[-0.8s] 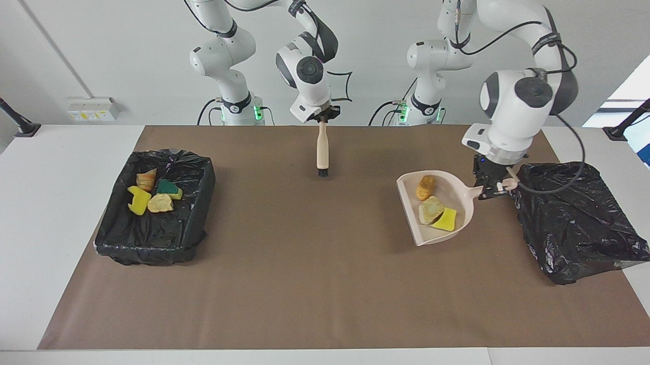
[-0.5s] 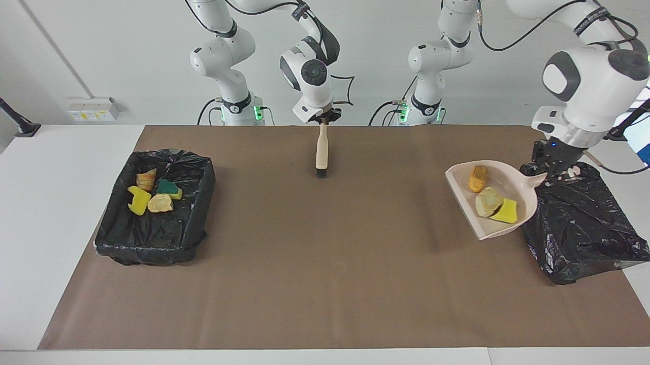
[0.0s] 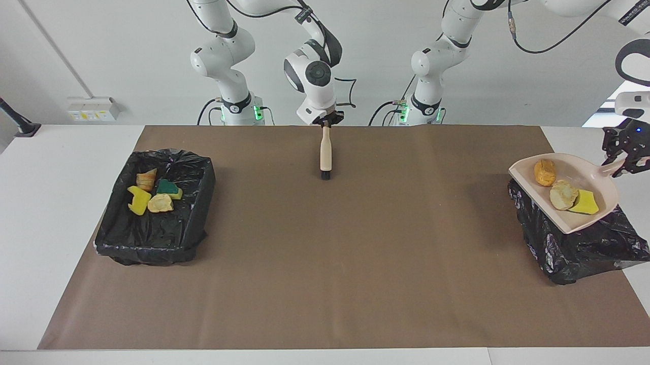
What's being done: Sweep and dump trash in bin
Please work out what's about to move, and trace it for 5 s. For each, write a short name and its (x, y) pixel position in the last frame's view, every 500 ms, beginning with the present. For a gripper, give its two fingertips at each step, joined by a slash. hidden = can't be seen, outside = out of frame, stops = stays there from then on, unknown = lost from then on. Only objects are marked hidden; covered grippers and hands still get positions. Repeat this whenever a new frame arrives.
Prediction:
pale pink dustpan: (567, 191) (590, 190) (606, 202) (618, 198) (632, 189) (625, 195) (578, 215) (528, 233) (421, 259) (381, 264) (358, 258)
orange-brown bread roll: (545, 172) (566, 172) (579, 186) (576, 184) (552, 181) stops
pale bread piece: (564, 195) (585, 194) (596, 206) (595, 203) (581, 203) (588, 201) hidden (585, 200) stops
yellow sponge piece: (584, 203) (607, 201) (619, 214) (618, 213) (599, 220) (602, 228) stops
robot's left gripper: (610, 166)/(620, 174) (643, 169)/outside outside outside outside outside (638, 188)/(645, 199) (546, 216)/(554, 225) (445, 227)/(454, 235) (373, 222)/(383, 226) (338, 218)/(348, 220)
robot's right gripper: (323, 127)/(329, 127) (323, 131)/(329, 131) (318, 135)/(338, 134) (295, 157)/(321, 157) (246, 174)/(274, 178) (193, 156)/(225, 160) (163, 134)/(198, 140) (156, 134)/(190, 139) (148, 132)/(183, 136) stops

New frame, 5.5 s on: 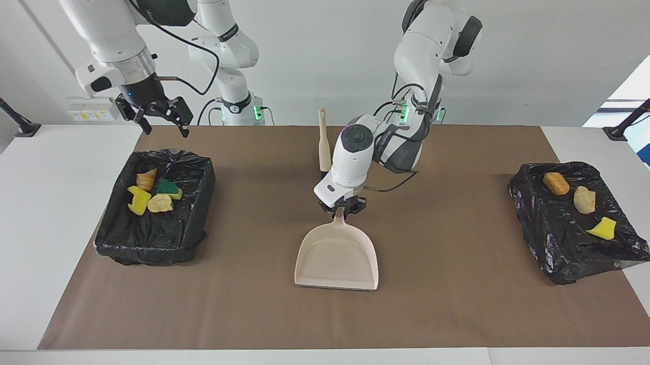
robot's left gripper: (331, 215)/(341, 215) (321, 211)/(338, 211) (340, 209)/(371, 211) (414, 193)/(449, 199) (456, 151)/(494, 156) (468, 117)/(506, 122) (476, 118)/(512, 122) (475, 117)/(511, 122) (488, 118)/(526, 121) (489, 118)/(527, 121) (494, 119)/(531, 122)

